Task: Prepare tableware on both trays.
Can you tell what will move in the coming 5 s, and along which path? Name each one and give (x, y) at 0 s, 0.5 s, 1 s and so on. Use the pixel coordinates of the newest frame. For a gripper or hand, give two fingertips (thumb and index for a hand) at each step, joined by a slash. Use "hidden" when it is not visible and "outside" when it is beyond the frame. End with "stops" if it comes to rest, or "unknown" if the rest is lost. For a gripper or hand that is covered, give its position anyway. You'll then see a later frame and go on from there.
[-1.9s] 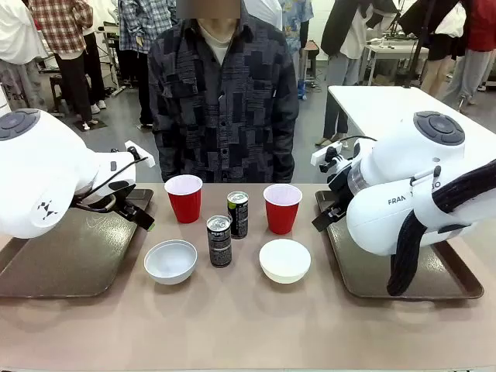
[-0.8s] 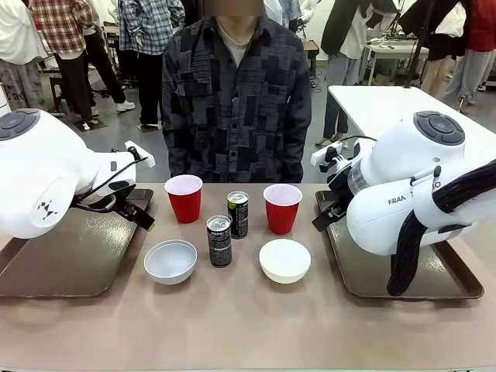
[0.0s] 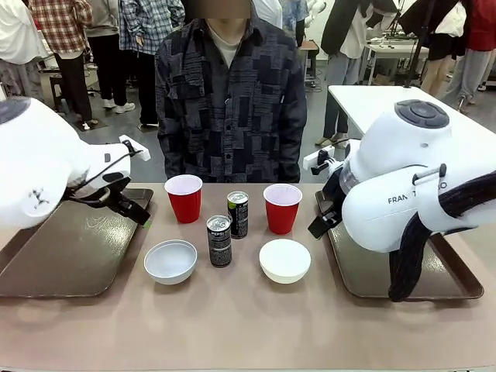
red plastic cup: (184, 198) (184, 198) (184, 198) (184, 198) (184, 198) (184, 198) (184, 198) (184, 198) (184, 198) (188, 180) (212, 103)
hand on the left: outside outside outside outside outside outside outside (185, 180)/(171, 190) (195, 184)/(164, 198) (198, 169)/(172, 190) (203, 102)/(223, 121)
robot's left gripper: (146, 226)/(120, 211) (107, 236)/(80, 226) (107, 237)/(80, 226) (73, 212)/(57, 220) outside outside outside stops
robot's right gripper: (342, 219)/(315, 236) (353, 237)/(315, 252) (357, 237)/(318, 251) (401, 216)/(374, 196) (470, 221)/(456, 190) outside outside outside outside outside/(494, 232) (413, 249)/(368, 234)

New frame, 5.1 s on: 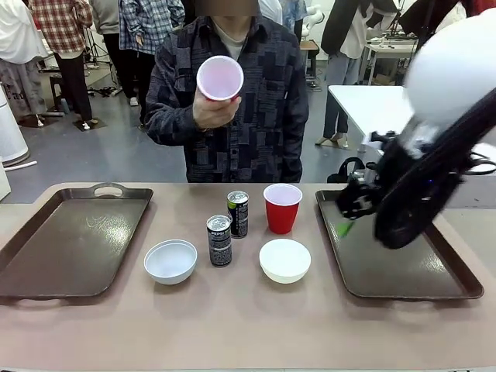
red plastic cup: (219, 80) (193, 110) (111, 165) (62, 202) stops
white bowl: (284, 261) (284, 261) (284, 261) (284, 261) (284, 261) (284, 260) (282, 255) (280, 249) (280, 237) (332, 233) (382, 215)
hand on the left: (204, 82)/(239, 98) (184, 107)/(204, 131) (124, 154)/(100, 178) (84, 190)/(55, 195) (87, 161)/(81, 157) outside outside outside outside outside outside
hand on the right: outside outside outside outside outside outside outside outside (274, 160)/(274, 175) (276, 185)/(296, 201) (274, 191)/(296, 205)
robot's right gripper: (394, 247)/(349, 235) (355, 243)/(311, 238) (355, 236)/(312, 231) (316, 247)/(277, 247) (321, 249)/(291, 248) (308, 256)/(296, 254) (306, 253)/(304, 253) (299, 251)/(297, 250) (302, 233)/(300, 233) (358, 234)/(356, 234) (405, 215)/(403, 215)

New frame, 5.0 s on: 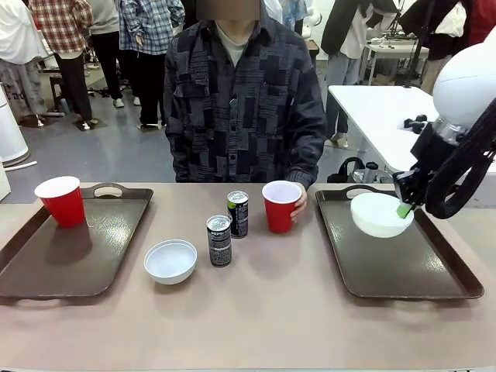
red plastic cup: (281, 206) (349, 191) (386, 203) stops
white bowl: (382, 215) (384, 212) (416, 242) (410, 243) (384, 223) (372, 226) (366, 237) stops
hand on the left: outside outside outside outside outside outside outside outside outside (200, 170)/(200, 180) (220, 201)/(202, 215)
hand on the right: (274, 191)/(296, 205) (329, 181)/(367, 184) (363, 198)/(403, 202) (373, 170)/(386, 168) outside outside outside outside outside outside outside
robot's right gripper: (405, 215)/(403, 215) (404, 215)/(403, 215) (442, 242)/(440, 242) (438, 247)/(436, 246) (411, 225)/(409, 224) (386, 236)/(384, 236) (385, 242)/(384, 242) (390, 240)/(378, 237) (404, 232)/(371, 224) (445, 228)/(395, 221) (455, 229)/(402, 223)

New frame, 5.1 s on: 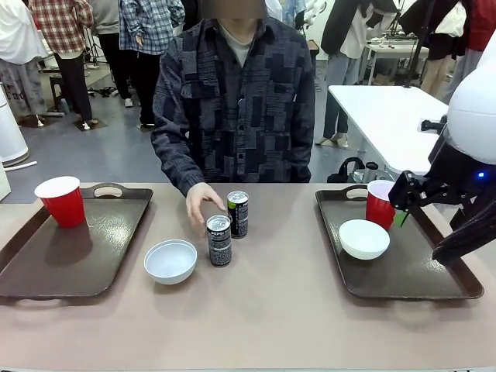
black Pepsi can: (219, 241) (221, 241) (220, 237) (222, 194) (227, 84) (234, 60) (227, 100) (149, 167) (67, 214) (22, 245) (22, 244)
hand on the left: (225, 209)/(203, 224) (238, 236)/(219, 246) (237, 232)/(219, 245) (234, 187)/(226, 203) (216, 71)/(246, 82) (221, 50)/(251, 55) (217, 88)/(241, 96) (151, 153)/(147, 164) (77, 200)/(56, 209) (40, 222)/(21, 223) (139, 191)/(131, 190)
robot's left gripper: outside outside (1, 191)/outside (74, 225)/(41, 220) (91, 220)/(63, 205) (94, 220)/(65, 206) (135, 219)/(106, 207) (131, 235)/(104, 219) (37, 255)/(20, 229) (50, 249)/(28, 227) (91, 234)/(62, 218)
robot's right gripper: (454, 229)/(401, 223) (453, 229)/(400, 223) (494, 220)/(444, 200) outside outside outside outside outside stops

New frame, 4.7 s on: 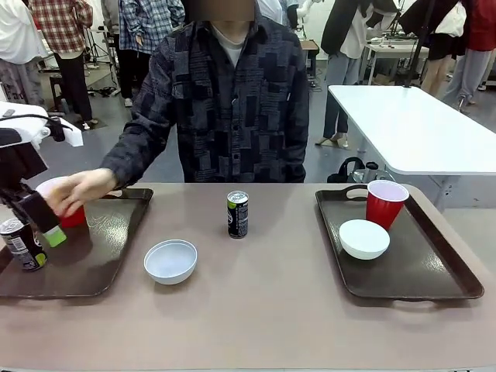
pale blue bowl: (171, 262) (171, 262) (171, 262) (171, 262) (171, 262) (167, 260) (142, 250) (105, 228) (76, 209) (76, 209) (81, 215)
black Pepsi can: (238, 215) (238, 215) (238, 215) (238, 215) (238, 215) (238, 215) (238, 215) (238, 215) (236, 206) (233, 81) (270, 122)
hand on the left: (59, 209)/(47, 201) (193, 179)/(188, 183) outside outside outside outside outside outside outside outside outside
hand on the right: outside outside outside outside outside outside outside (239, 194)/(250, 214) (229, 196)/(236, 216) (226, 77)/(219, 90) (263, 118)/(265, 133)
robot's left gripper: (56, 245)/(32, 225) (115, 238)/(83, 223) (146, 262)/(115, 247) (159, 261)/(135, 252) (157, 259)/(142, 254) (153, 255)/(148, 253) (137, 252)/(136, 252) (86, 224)/(84, 224) (54, 208)/(52, 208) (53, 208)/(52, 207) (56, 212)/(55, 212)

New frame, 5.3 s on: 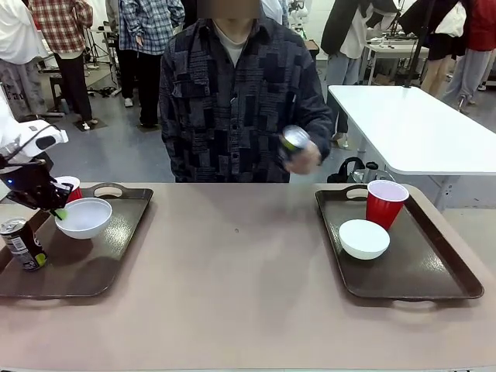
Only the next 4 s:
pale blue bowl: (84, 218) (86, 232) (85, 236) stops
black Pepsi can: (292, 147) (346, 194) stops
hand on the right: (286, 143)/(293, 159) (334, 192)/(358, 194) (340, 182)/(361, 183) (339, 181)/(354, 176) outside outside outside outside outside
robot's left gripper: (63, 219)/(61, 219) (66, 231)/(64, 231) (73, 233)/(59, 232) (81, 221)/(51, 219) (73, 213)/(35, 209) (60, 214)/(17, 209) (63, 215)/(21, 210) (63, 215)/(21, 210) (29, 166)/outside

